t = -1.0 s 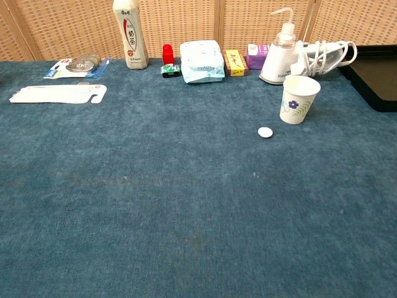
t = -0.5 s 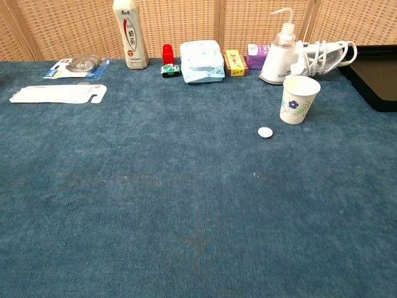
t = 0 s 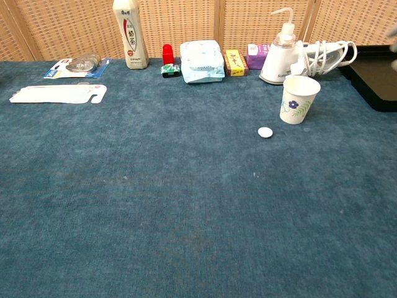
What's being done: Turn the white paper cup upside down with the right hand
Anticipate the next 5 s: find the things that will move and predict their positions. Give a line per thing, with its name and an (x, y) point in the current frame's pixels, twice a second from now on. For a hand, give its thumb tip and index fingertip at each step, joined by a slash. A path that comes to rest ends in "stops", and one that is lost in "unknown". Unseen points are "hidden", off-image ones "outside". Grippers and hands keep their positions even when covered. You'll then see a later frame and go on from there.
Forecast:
white paper cup with floral print: (298, 99) (298, 99) (298, 99) (298, 99) (298, 99) (298, 99) (298, 99) (290, 95) (273, 89) (280, 104) (289, 105)
right robot hand: (392, 65)/(388, 35) (341, 60)/(338, 30) (315, 69)/(316, 39) (296, 85)/(295, 56) (290, 97)/(289, 68) (294, 101)/(293, 73) (291, 99)/(295, 75) (282, 93)/(292, 72) (270, 80)/(283, 67) (278, 98)/(285, 80) (282, 99)/(286, 78)

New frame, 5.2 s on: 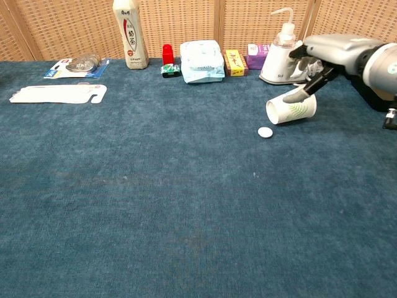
white paper cup with floral print: (292, 106) (292, 106) (292, 106) (292, 105) (286, 102) (267, 99) (259, 106) (258, 110) (266, 114) (275, 120) (274, 119)
right robot hand: (283, 100)/(287, 77) (275, 108)/(275, 85) (281, 113)/(276, 91) (285, 114)/(276, 95) (279, 110)/(274, 90) (254, 92)/(262, 75) (248, 98)/(256, 81) (247, 102)/(256, 86) (253, 105)/(257, 88) (263, 105)/(260, 84) (280, 76)/(275, 54)

